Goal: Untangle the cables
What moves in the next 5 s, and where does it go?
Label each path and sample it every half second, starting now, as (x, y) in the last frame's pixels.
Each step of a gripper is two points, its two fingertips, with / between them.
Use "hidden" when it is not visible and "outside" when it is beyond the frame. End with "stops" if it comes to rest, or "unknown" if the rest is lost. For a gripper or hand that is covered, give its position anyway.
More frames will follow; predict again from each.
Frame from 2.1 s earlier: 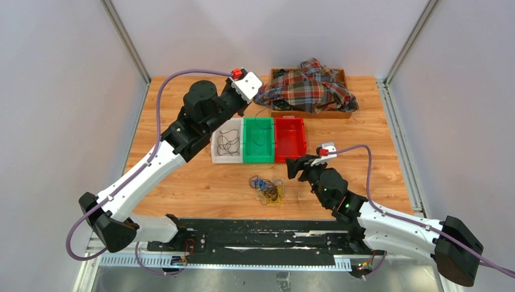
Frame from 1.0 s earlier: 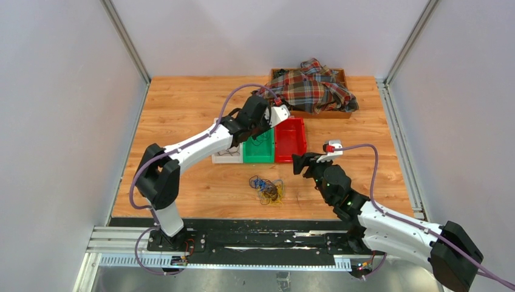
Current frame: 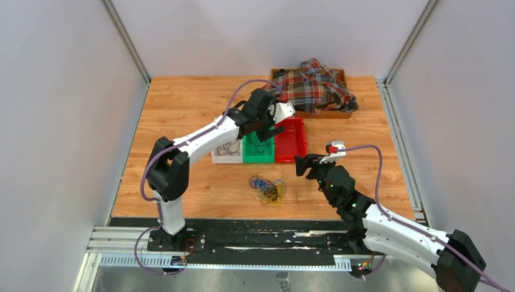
yellow and brown cable tangle: (270, 192) (270, 192) (270, 192) (270, 192) (266, 187) (261, 183) (256, 179) (259, 190) (259, 184) (261, 192) (268, 183)
blue cable: (261, 185) (261, 185) (261, 185) (262, 186) (260, 180) (257, 174) (255, 169) (258, 177) (258, 174) (262, 171) (260, 155)
blue cable: (261, 185) (261, 185) (261, 185) (262, 186) (260, 182) (257, 178) (255, 175) (259, 183) (259, 179) (266, 189) hidden
dark blue cable: (265, 186) (265, 186) (265, 186) (265, 186) (262, 183) (258, 179) (255, 176) (260, 185) (260, 181) (267, 189) hidden
robot's left gripper: (259, 113)/(268, 132) (254, 135)/(261, 157) (248, 170)/(253, 186) (253, 170)/(256, 185) (257, 179)/(257, 179) (260, 161)/(260, 161) (256, 153)/(256, 153) (257, 159)/(257, 159) (257, 159)/(257, 159) (262, 151)/(262, 151) (260, 124)/(260, 124)
robot's right gripper: (296, 155)/(312, 154) (294, 157)/(310, 155) (289, 162)/(305, 159) (278, 180)/(291, 176) (283, 183)/(294, 179) (280, 176)/(295, 170) (261, 168)/(275, 156) (257, 159)/(271, 146) (255, 157)/(269, 144) (248, 156)/(262, 145) (259, 175)/(273, 167)

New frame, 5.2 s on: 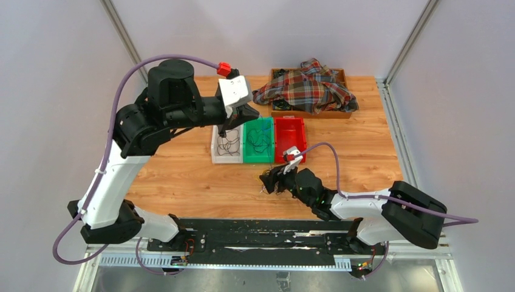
yellow and brown cable tangle: (270, 180) (250, 162) (244, 151) (260, 150) (256, 165) (253, 176) (258, 180) (256, 191) (255, 201) stops
blue cable: (259, 149) (249, 118) (245, 102) (254, 113) (258, 117) (257, 115) (257, 110) (260, 105) (265, 101) hidden hidden
blue cable: hidden hidden (239, 155) (257, 151) (257, 163) (255, 178) (257, 184) (252, 200) (248, 212) stops
dark blue cable: hidden hidden (240, 156) (258, 151) (257, 164) (255, 178) (259, 186) (256, 202) (253, 215) stops
robot's left gripper: (259, 116)/(259, 116) (241, 73)/(241, 73) (238, 81)/(238, 81) (247, 96)/(247, 96) (250, 97)/(250, 97) (247, 95)/(247, 95) (240, 84)/(240, 84) (236, 71)/(236, 71) (261, 96)/(261, 96) (268, 99)/(268, 99) (266, 97)/(266, 97)
robot's right gripper: (260, 176)/(273, 168) (262, 183)/(271, 178) (258, 169)/(273, 158) (250, 158)/(263, 141) (248, 141)/(263, 128) (240, 145)/(249, 138) (248, 168)/(253, 164) (256, 181)/(264, 175) (273, 167)/(286, 162) (283, 163)/(296, 160) (291, 163)/(303, 161)

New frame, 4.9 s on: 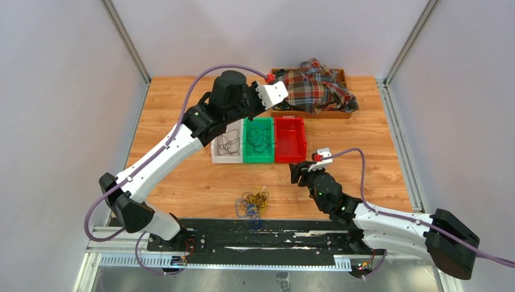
yellow and brown cable tangle: (255, 201) (255, 201) (255, 201) (255, 201) (255, 201) (255, 201) (255, 201) (255, 201) (255, 202) (266, 202) (277, 200)
blue cable: hidden hidden hidden (258, 129) (259, 139) (259, 144) stops
blue cable: (248, 212) (248, 212) (248, 212) (248, 212) (248, 212) (248, 212) (248, 212) (248, 212) (248, 212) (252, 211) (263, 207)
dark blue cable: (253, 215) (253, 215) (253, 215) (253, 215) (253, 215) (253, 215) (253, 215) (253, 215) (253, 215) (257, 215) (266, 212)
robot's left gripper: (267, 98)/(267, 98) (263, 104)/(263, 104) (256, 97)/(256, 97) (252, 100)/(252, 100) (266, 122)/(266, 122) (261, 133)/(263, 138) (259, 114)/(268, 134) (239, 167)/(241, 188) (234, 164)/(241, 184) (235, 167)/(242, 186) (249, 183)/(252, 202)
robot's right gripper: (290, 163)/(303, 161) (294, 161)/(307, 159) (296, 162)/(308, 160) (297, 162)/(309, 160) (299, 160)/(311, 159) (300, 161)/(312, 159) (300, 160)/(312, 158) (295, 162)/(311, 159) (253, 183)/(265, 170) (271, 199)/(275, 195) (280, 196)/(283, 194)

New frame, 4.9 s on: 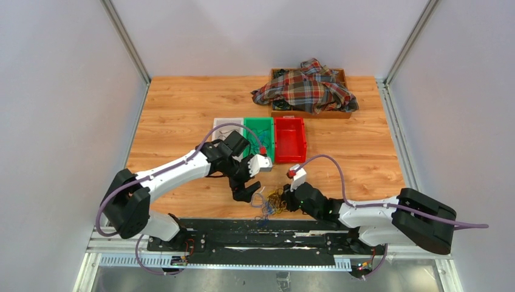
yellow and brown cable tangle: (277, 200) (278, 200) (278, 198) (271, 189) stops
blue cable: (262, 207) (264, 208) (262, 199) (254, 171) (250, 167) (253, 172) (253, 160) (256, 149) (251, 132) (242, 104) (235, 85)
dark blue cable: (266, 212) (266, 212) (265, 207) (256, 172) (252, 170) (256, 176) (261, 168) (265, 164) (269, 170) (273, 180) (277, 185)
robot's left gripper: (247, 182)/(251, 201) (256, 185)/(260, 199) (259, 183)/(259, 183) (251, 157)/(251, 157) (248, 152)/(248, 152) (248, 154)/(248, 154) (251, 159)/(251, 159) (250, 146)/(250, 146) (245, 120)/(245, 120) (237, 84)/(237, 84) (224, 54)/(224, 54)
robot's right gripper: (280, 196)/(283, 194) (281, 194)/(285, 193) (285, 193)/(288, 191) (281, 179)/(297, 170) (258, 163)/(274, 148) (253, 160)/(268, 146) (249, 155)/(261, 145) (254, 166)/(261, 160) (264, 181)/(270, 177) (268, 185)/(274, 181) (270, 185)/(274, 182)

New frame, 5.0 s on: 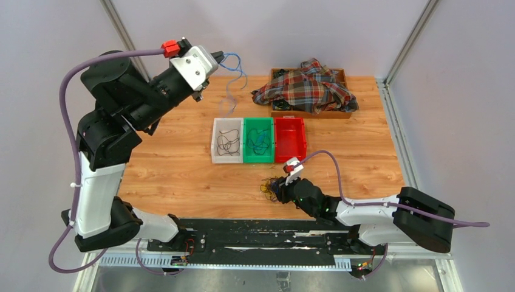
blue cable: (233, 80) (245, 129) (255, 134) (260, 139) (259, 143) stops
dark blue cable: (277, 186) (282, 177) (295, 188) (303, 195) (303, 195) (303, 195) (303, 195) (300, 183) (294, 166) (266, 145) (260, 142)
robot's left gripper: (224, 55)/(224, 55) (246, 99)/(246, 99) (260, 105)/(260, 105) (264, 109)/(264, 109) (259, 124)/(259, 124) (261, 135)/(261, 135) (255, 115)/(265, 136) (235, 115)/(245, 140) (202, 127)/(214, 150) (200, 128)/(214, 150) (198, 128)/(212, 150)
robot's right gripper: (270, 185)/(274, 182) (275, 173)/(282, 169) (288, 165)/(293, 163) (293, 166)/(305, 163) (298, 173)/(311, 171) (300, 176)/(315, 176) (299, 186)/(313, 185) (304, 189)/(305, 189) (300, 163)/(300, 163) (270, 132)/(271, 132) (257, 126)/(268, 121)

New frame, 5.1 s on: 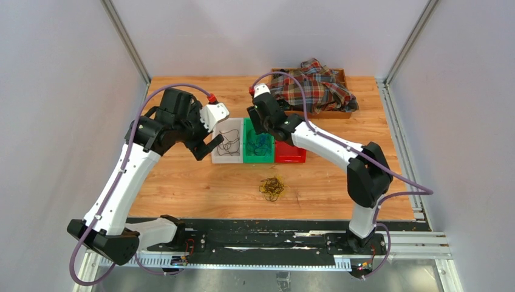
yellow and brown cable tangle: (272, 190) (272, 190) (272, 190) (272, 190) (272, 190) (271, 189) (266, 186) (261, 184) (258, 182) (260, 175) (257, 173)
robot's left gripper: (198, 128)/(212, 150) (207, 132)/(220, 153) (227, 148)/(237, 166) (256, 165)/(260, 181) (264, 175)/(267, 188) (267, 177)/(268, 185) (266, 176)/(266, 176) (263, 172)/(263, 172) (261, 170)/(261, 170) (261, 170)/(261, 170) (261, 160)/(261, 160)
robot's right gripper: (257, 124)/(268, 119) (278, 173)/(288, 168) (276, 178)/(285, 175) (289, 172)/(298, 171) (295, 174)/(301, 173) (295, 173)/(300, 172) (290, 172)/(298, 170) (274, 175)/(284, 166) (262, 177)/(272, 165) (260, 162)/(272, 153) (258, 162)/(268, 155)

